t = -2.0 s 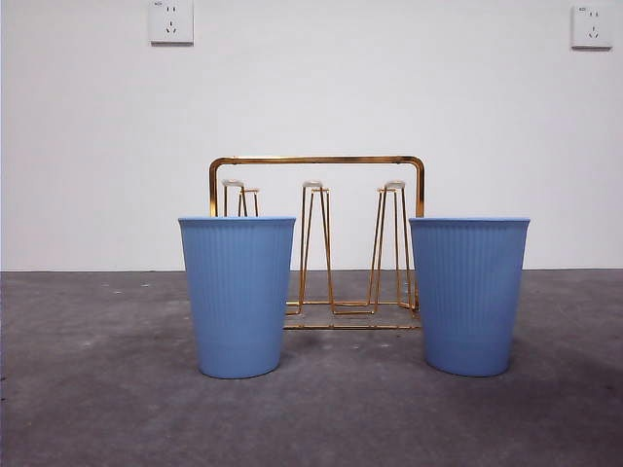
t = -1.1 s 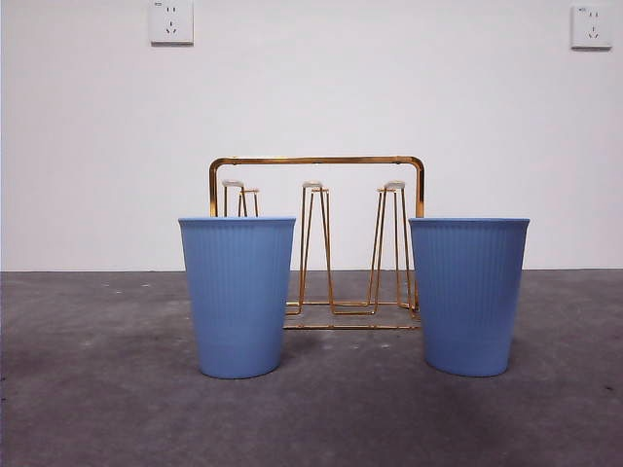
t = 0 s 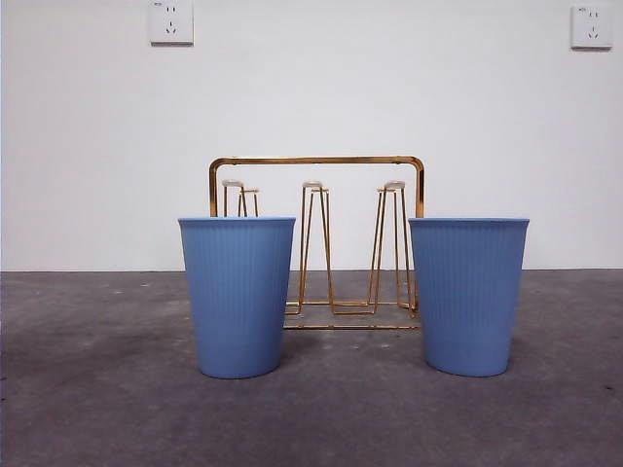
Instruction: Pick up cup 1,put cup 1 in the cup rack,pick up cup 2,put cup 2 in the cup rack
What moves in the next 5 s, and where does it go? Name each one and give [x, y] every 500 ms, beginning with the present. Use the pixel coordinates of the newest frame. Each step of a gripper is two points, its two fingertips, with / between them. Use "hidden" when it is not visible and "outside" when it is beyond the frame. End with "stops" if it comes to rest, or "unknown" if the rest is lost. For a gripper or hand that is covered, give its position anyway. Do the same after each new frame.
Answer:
blue ribbed cup: [468, 293] [468, 293] [468, 293] [468, 293] [461, 284] [436, 12] hidden hidden hidden hidden hidden
right gripper: outside outside [499, 135]/[591, 171] [470, 238]/[542, 257] [504, 242]/[515, 245] outside outside outside outside outside outside

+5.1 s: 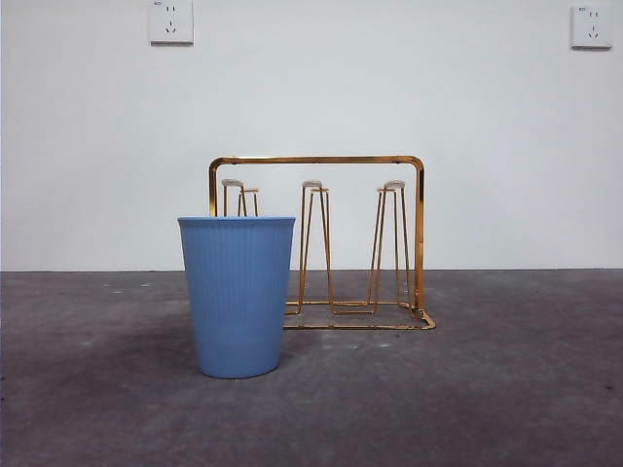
blue ribbed cup: hidden hidden hidden hidden [415, 47] [413, 72] [405, 103] [399, 135] [397, 182] [394, 230] [399, 237]
left gripper: outside outside outside outside [379, 35]/[450, 9] [380, 66]/[451, 45] [375, 98]/[444, 86] [370, 127]/[436, 122] [368, 168]/[434, 168] [367, 213]/[433, 218] [370, 220]/[444, 223]

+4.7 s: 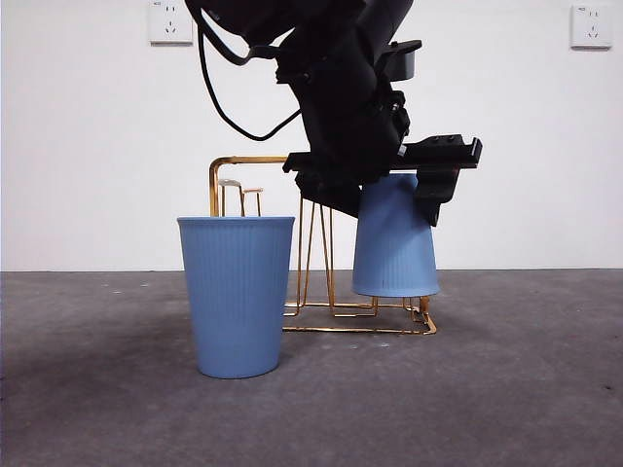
blue ribbed cup: [395, 237] [402, 236] [408, 237] stops
blue ribbed cup: [237, 294] [237, 294] [237, 294] [237, 294] [237, 294] [237, 294] [237, 294] [238, 294] [246, 271] [242, 27] hidden
left gripper: [368, 220]/[435, 227] [371, 220]/[450, 220] [374, 189]/[453, 180] [373, 104]/[455, 74] outside outside outside outside outside outside outside
right gripper: outside outside outside outside outside [288, 123]/[335, 146] [274, 158]/[321, 179] [266, 207]/[313, 224] [281, 259]/[296, 266] outside outside

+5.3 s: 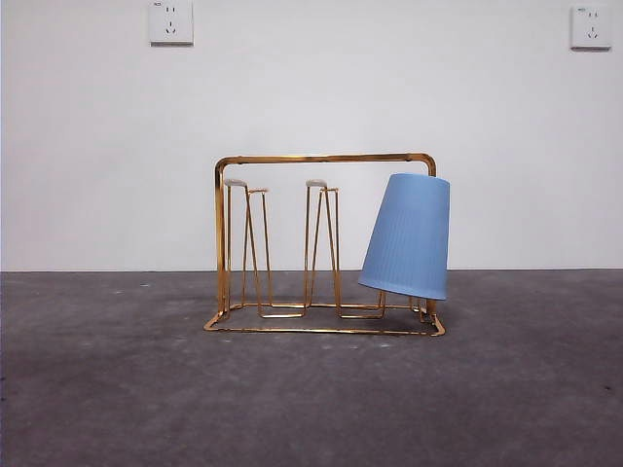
blue ribbed cup: hidden hidden hidden hidden hidden hidden hidden [236, 52] [228, 87] [233, 132] [241, 176]
left gripper: outside outside outside outside outside outside outside [210, 36]/[280, 30] [203, 82]/[269, 76] [207, 128]/[271, 123] [216, 170]/[279, 168]

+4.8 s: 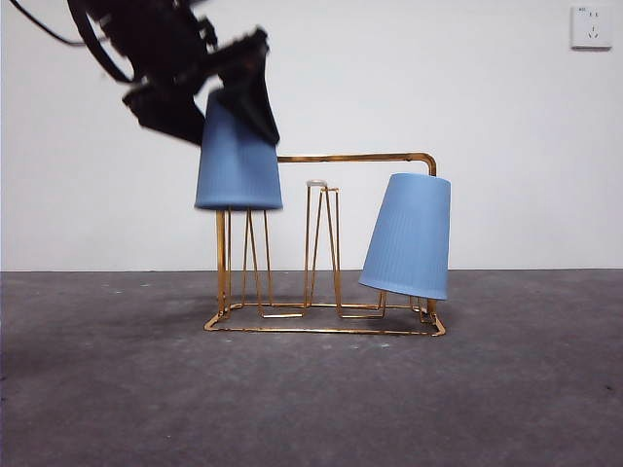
blue ribbed cup: [239, 153] [244, 215] [240, 230] [243, 235] stops
left gripper: [213, 147]/[276, 144] [221, 208]/[283, 209] [216, 222]/[279, 224] [205, 249]/[273, 245] [164, 231]/[237, 213] [132, 15]/[209, 0] outside outside outside outside outside

